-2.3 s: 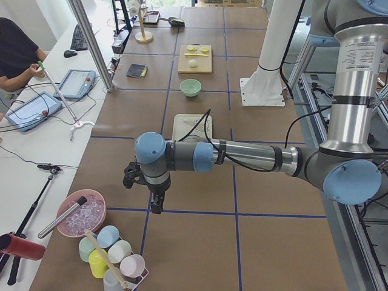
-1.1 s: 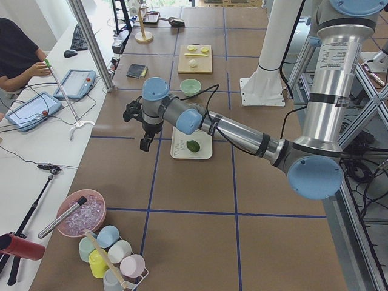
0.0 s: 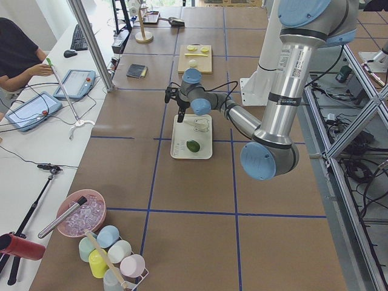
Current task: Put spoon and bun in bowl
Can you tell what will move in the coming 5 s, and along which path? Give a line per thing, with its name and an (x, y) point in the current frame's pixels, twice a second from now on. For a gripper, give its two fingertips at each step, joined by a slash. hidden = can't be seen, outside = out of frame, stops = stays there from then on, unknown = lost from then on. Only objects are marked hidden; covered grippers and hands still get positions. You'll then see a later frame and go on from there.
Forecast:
white spoon: (193, 122) (193, 122) (193, 122) (193, 122) (193, 122) (193, 122) (193, 122) (194, 121) (194, 120) (188, 111) (179, 98)
robot's left gripper: (179, 122)/(181, 109) (188, 124)/(190, 113) (189, 126)/(190, 116) (189, 127)/(190, 118) (189, 127)/(190, 119) (189, 127)/(190, 119) (191, 127)/(192, 119) (192, 125)/(193, 120) (193, 122)/(193, 121) (189, 115)/(189, 114) (177, 101)/(177, 100)
robot's right gripper: (185, 6)/(186, 3) (185, 10)/(186, 6) (185, 14)/(186, 10) (185, 16)/(186, 12) (184, 17)/(186, 13) (184, 22)/(186, 17) (186, 26)/(187, 21) (186, 30)/(188, 25) (187, 32)/(188, 27) (188, 40)/(190, 34) (189, 49)/(190, 43)

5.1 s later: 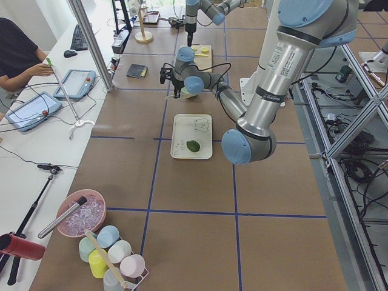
white spoon: (177, 96) (175, 91) (174, 88) (175, 88) (176, 87) (178, 86) (180, 86) (181, 87) stops
robot's left gripper: (176, 98)/(176, 97) (173, 90)/(173, 89) (173, 88)/(173, 87) (174, 88)/(174, 87) (175, 84)/(175, 83) (176, 81)/(176, 80) (180, 84)/(179, 81) (183, 87)/(180, 74) (176, 89)/(176, 76) (162, 92)/(165, 80) (150, 100)/(156, 89)
robot's right gripper: (190, 51)/(191, 45) (194, 61)/(194, 54) (195, 66)/(194, 58) (194, 67)/(193, 61) (191, 63)/(191, 61) (189, 58)/(189, 57) (188, 56)/(188, 55) (187, 56)/(187, 55) (184, 58)/(184, 57) (184, 72)/(184, 72) (186, 81)/(186, 80)

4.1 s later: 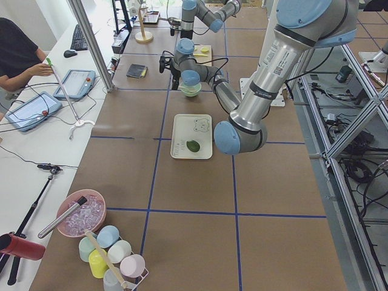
robot's left gripper: (173, 89)/(174, 76) (158, 94)/(163, 83) (146, 103)/(153, 92) (139, 109)/(148, 98) (139, 112)/(148, 102) (138, 115)/(147, 105) (133, 129)/(144, 119) (132, 155)/(144, 143) (137, 193)/(149, 176) (156, 207)/(164, 187) (159, 208)/(165, 187)
robot's right gripper: (185, 60)/(185, 59) (184, 76)/(184, 75) (187, 82)/(187, 81) (189, 83)/(189, 81) (188, 83)/(189, 77) (188, 83)/(189, 77) (187, 80)/(188, 74) (187, 58)/(187, 51) (185, 35)/(184, 29) (189, 18)/(187, 14) (192, 7)/(191, 3)

